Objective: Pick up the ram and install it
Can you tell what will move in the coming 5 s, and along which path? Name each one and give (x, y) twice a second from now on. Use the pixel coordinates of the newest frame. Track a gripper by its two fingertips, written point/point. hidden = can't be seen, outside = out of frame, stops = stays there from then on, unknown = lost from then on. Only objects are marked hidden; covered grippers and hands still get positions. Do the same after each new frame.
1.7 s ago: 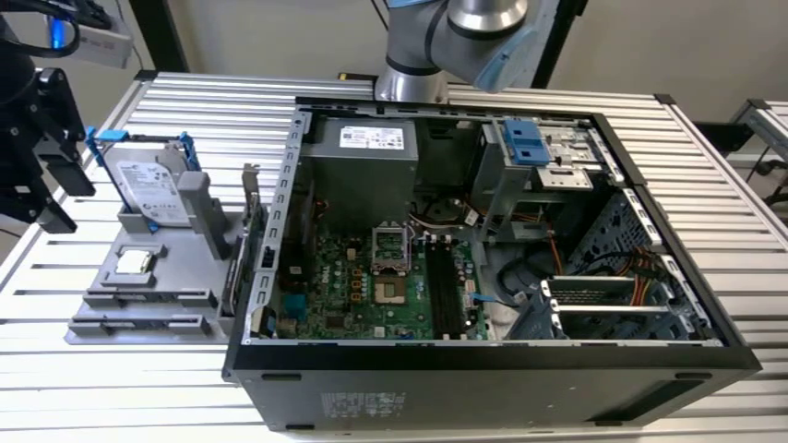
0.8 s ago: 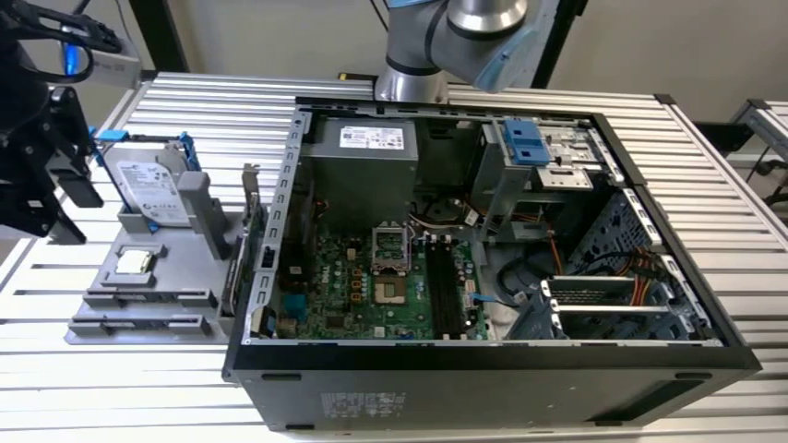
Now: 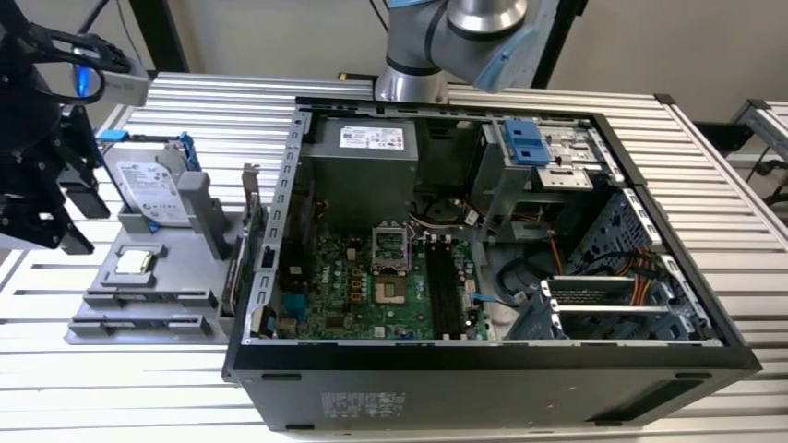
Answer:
gripper: (104, 196)/(71, 271) (108, 203)/(77, 277) (113, 209)/(82, 283) (117, 215)/(88, 289) (121, 221)/(93, 294) (125, 227)/(97, 299) (128, 234)/(100, 306) (129, 243)/(102, 316) (130, 254)/(103, 329) (133, 260)/(107, 334) (136, 266)/(110, 339)

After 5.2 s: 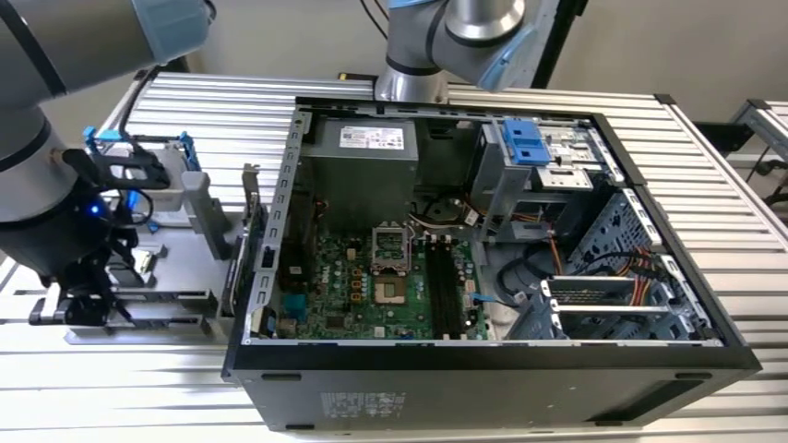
gripper: (137, 267)/(112, 341) (141, 272)/(115, 345) (144, 277)/(119, 349) (147, 281)/(122, 352) (150, 285)/(125, 356) (153, 289)/(128, 359) (154, 290)/(129, 360) (147, 328)/(147, 328) stops

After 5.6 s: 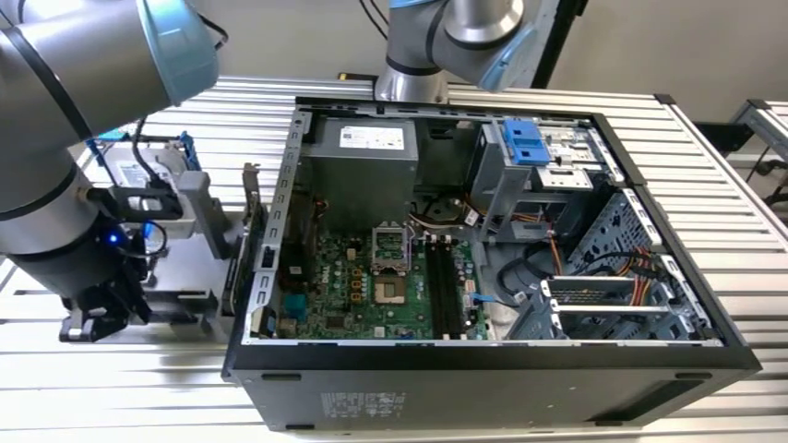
RAM stick: (130, 316) (124, 309) (118, 301) (111, 292) (102, 280) (93, 268) (84, 256) (72, 241) (62, 227) (54, 215) (61, 209)
gripper: (141, 321)/(141, 321) (135, 314)/(135, 314) (128, 306)/(128, 306) (118, 293)/(118, 293) (110, 283)/(110, 283) (102, 274)/(102, 274) (93, 262)/(93, 262) (82, 248)/(82, 248) (69, 232)/(69, 232) (57, 218)/(57, 218) (59, 218)/(59, 218)

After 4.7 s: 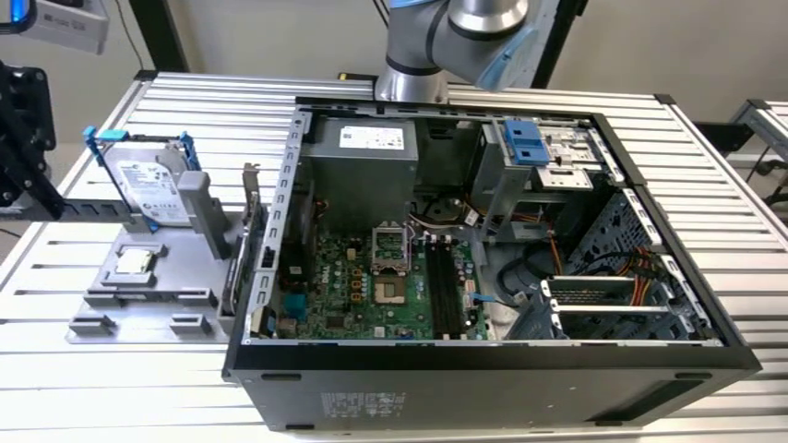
RAM stick: (51, 210) (69, 209) (87, 207) (105, 206) (124, 204) (148, 203) (178, 202) (209, 200) (236, 199) (264, 197) (291, 195)
gripper: (57, 218)/(57, 218) (65, 217)/(65, 217) (88, 215)/(88, 215) (117, 213)/(117, 213) (144, 212)/(144, 212) (169, 210)/(169, 210) (196, 209)/(196, 209) (223, 207)/(223, 207) (251, 206)/(251, 206) (277, 205)/(277, 205) (304, 203)/(304, 203)

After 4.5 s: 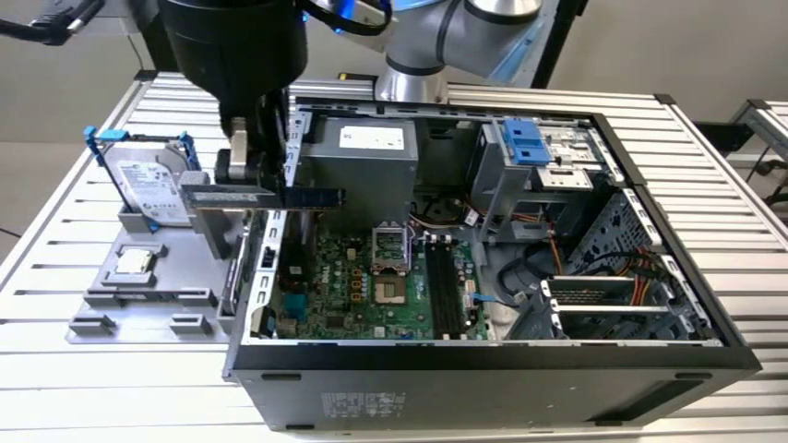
RAM stick: (264, 197) (291, 195) (318, 194) (344, 191) (369, 189) (395, 187) (419, 186) (443, 186) (467, 186) (484, 181) (493, 176)
gripper: (277, 205)/(277, 205) (304, 203)/(304, 203) (330, 200)/(330, 200) (355, 196)/(355, 196) (380, 194)/(380, 194) (404, 193)/(404, 193) (429, 192)/(429, 192) (453, 192)/(453, 192) (477, 192)/(477, 192) (496, 188)/(496, 188) (498, 178)/(498, 178)

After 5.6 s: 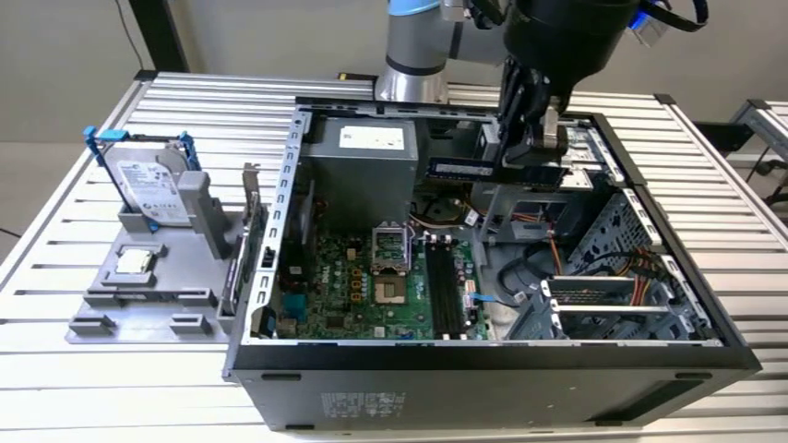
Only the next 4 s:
RAM stick: (495, 174) (494, 169) (493, 164) stops

